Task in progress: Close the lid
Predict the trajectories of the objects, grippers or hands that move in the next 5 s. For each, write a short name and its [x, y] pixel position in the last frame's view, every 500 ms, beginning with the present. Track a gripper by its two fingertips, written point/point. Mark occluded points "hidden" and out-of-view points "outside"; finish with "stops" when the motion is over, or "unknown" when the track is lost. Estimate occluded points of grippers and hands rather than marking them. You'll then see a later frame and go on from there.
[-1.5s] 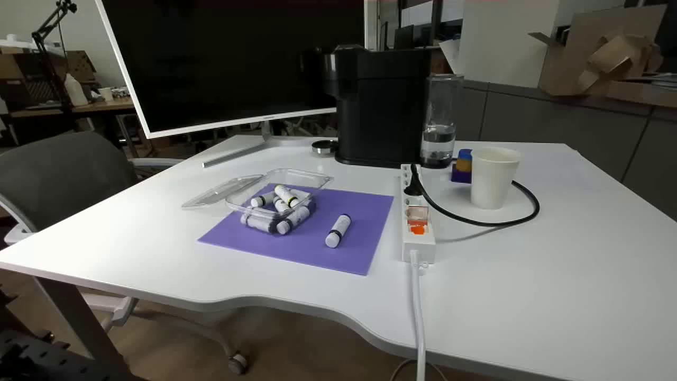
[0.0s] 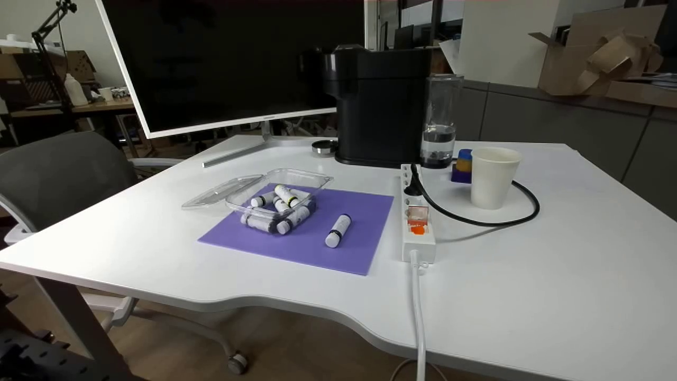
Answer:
black two-finger robot gripper: outside outside [179, 103]/[269, 75] [191, 125]/[265, 95] [189, 168]/[245, 130] [188, 183]/[241, 144] [190, 198]/[236, 155] [197, 215]/[237, 173] [203, 223]/[239, 184] [206, 223]/[238, 184] [209, 221]/[235, 184]

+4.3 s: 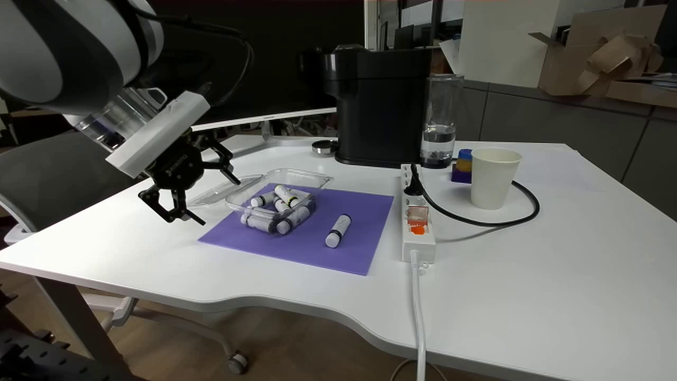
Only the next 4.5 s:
clear plastic hinged container lid: [223, 192] [224, 191] [225, 191] [228, 178] [231, 164] [235, 150] [253, 149] [263, 159] [270, 173] [277, 185]
black two-finger robot gripper: [204, 223]/[239, 184] [207, 222]/[236, 184] [210, 220]/[233, 184] [213, 202]/[233, 165] [215, 181]/[234, 143] [218, 160]/[235, 121] [243, 154]/[268, 116] [253, 158]/[285, 131] [257, 167]/[296, 152] [260, 175]/[307, 173]

